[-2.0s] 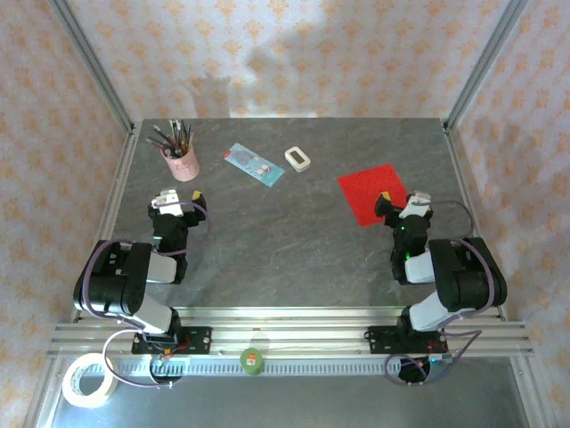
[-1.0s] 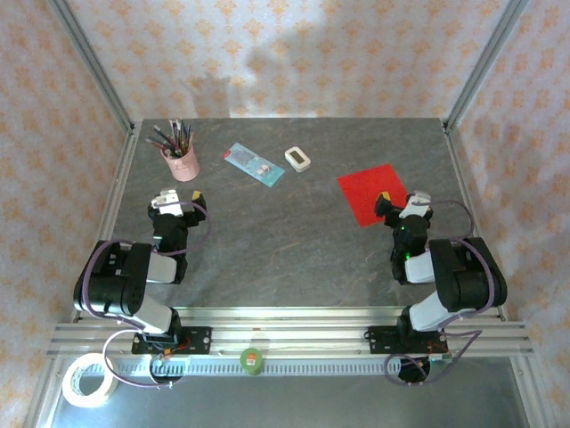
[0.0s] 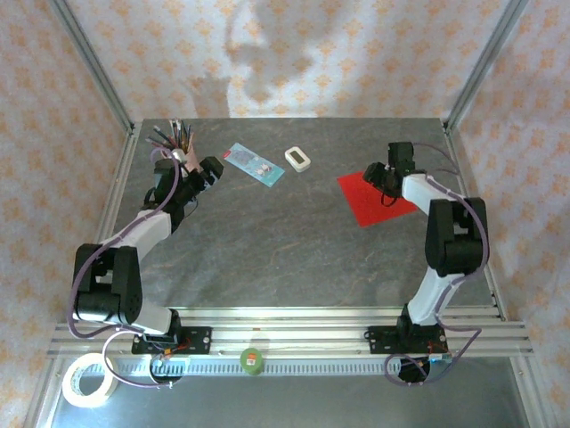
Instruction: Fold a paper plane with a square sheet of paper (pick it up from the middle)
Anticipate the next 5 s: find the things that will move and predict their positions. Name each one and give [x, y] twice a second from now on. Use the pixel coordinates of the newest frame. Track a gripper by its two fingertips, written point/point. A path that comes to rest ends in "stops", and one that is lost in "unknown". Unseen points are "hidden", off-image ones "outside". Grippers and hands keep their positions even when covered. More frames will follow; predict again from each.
red square paper: [376, 194] [368, 199] [334, 212] [302, 222] [301, 222] [294, 224] [285, 227] stops
robot's left gripper: [198, 180]/[217, 164] [204, 188]/[222, 171] [222, 199]/[239, 183] [276, 218]/[285, 211] [284, 225]/[290, 220] [268, 219]/[277, 212] [259, 210]/[276, 203] [267, 209]/[296, 213] [274, 218]/[299, 225] stops
robot's right gripper: [369, 176]/[381, 184] [371, 184]/[381, 190] [317, 205]/[325, 211] [318, 197]/[323, 200] [314, 200]/[318, 201] [316, 210]/[321, 214] [317, 198]/[329, 209] [345, 176]/[367, 192] [345, 183]/[368, 198] stops

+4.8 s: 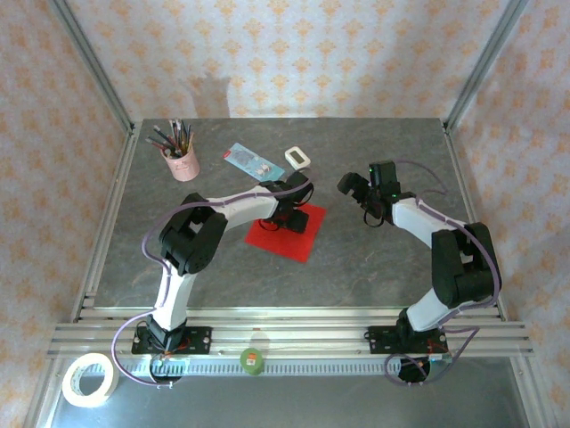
robot's left gripper: [277, 220]/[297, 226] [280, 220]/[291, 223] [286, 197]/[292, 196] [285, 217]/[289, 216] [277, 223]/[280, 222] [276, 222]/[280, 221] [267, 223]/[278, 220] [266, 228]/[274, 226] stops
robot's right gripper: [344, 186]/[367, 201] [344, 186]/[367, 202] [338, 190]/[359, 205] [325, 195]/[339, 204] [300, 218]/[302, 219] [294, 227]/[295, 227] [294, 227]/[296, 227] [293, 225]/[295, 226] [304, 203]/[307, 205] stops

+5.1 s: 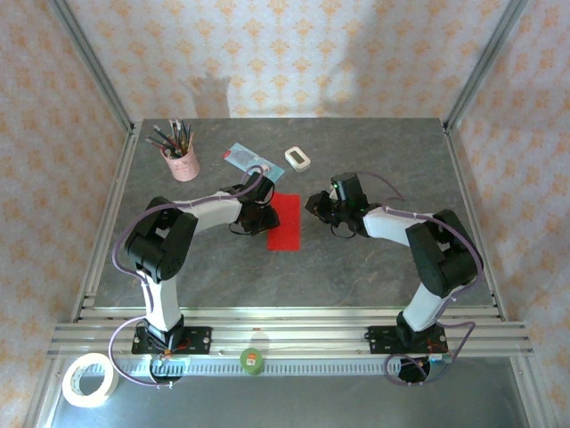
robot's left gripper: [263, 230]/[274, 227] [263, 231]/[274, 227] [263, 232]/[274, 228] [264, 230]/[275, 227] [272, 207]/[283, 202] [290, 219]/[290, 219] [284, 224]/[284, 224] [253, 216]/[253, 216] [283, 221]/[283, 221] [255, 211]/[255, 211] [288, 208]/[288, 208]
robot's right gripper: [307, 206]/[310, 208] [305, 208]/[308, 211] [293, 221]/[294, 222] [293, 224]/[294, 224] stops

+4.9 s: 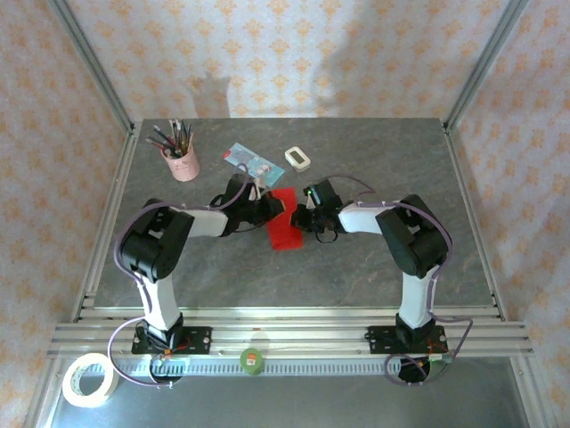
robot's left gripper: [284, 208]/[284, 208] [276, 206]/[276, 206] [269, 201]/[269, 201] [279, 198]/[279, 198] [264, 191]/[264, 191] [275, 198]/[275, 198] [278, 222]/[278, 222] [280, 219]/[280, 219] [259, 222]/[259, 222] [279, 223]/[279, 223] [269, 234]/[269, 234]

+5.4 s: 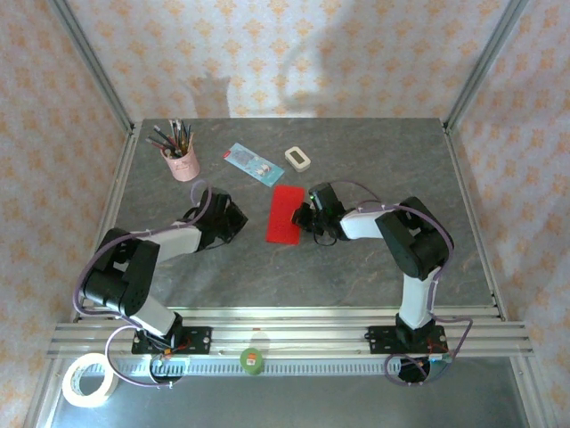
red square paper: [285, 215] [290, 223] [290, 225] [290, 224] [290, 224] [290, 224] [290, 224] [292, 226] stops
robot's left gripper: [244, 220]/[244, 220] [274, 218]/[274, 218] [282, 211]/[282, 211] stops
robot's right gripper: [298, 223]/[298, 224] [300, 228]/[302, 228] [317, 228]/[323, 231] [310, 239]/[317, 243] [310, 249]/[314, 251] [307, 248]/[311, 250] [303, 243]/[306, 245] [308, 244]/[308, 244] [312, 247]/[312, 247] [305, 243]/[306, 243] [291, 235]/[291, 235]

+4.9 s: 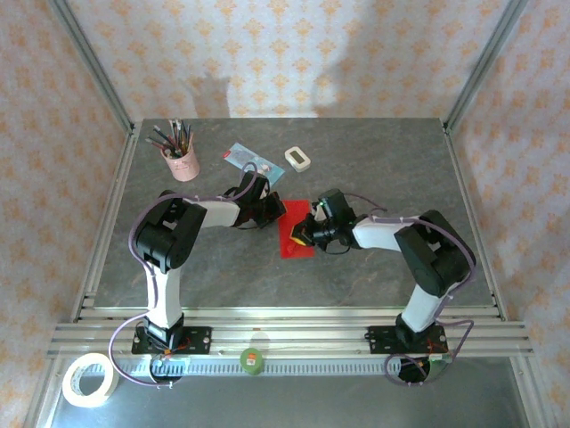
robot's left gripper: [284, 212]/[284, 212] [284, 212]/[284, 212] [284, 212]/[284, 212] [284, 212]/[284, 212] [284, 212]/[284, 212] [284, 212]/[284, 212] [284, 212]/[284, 212] [284, 212]/[284, 212] [269, 192]/[269, 191] [271, 207]/[271, 207] [278, 212]/[278, 212]

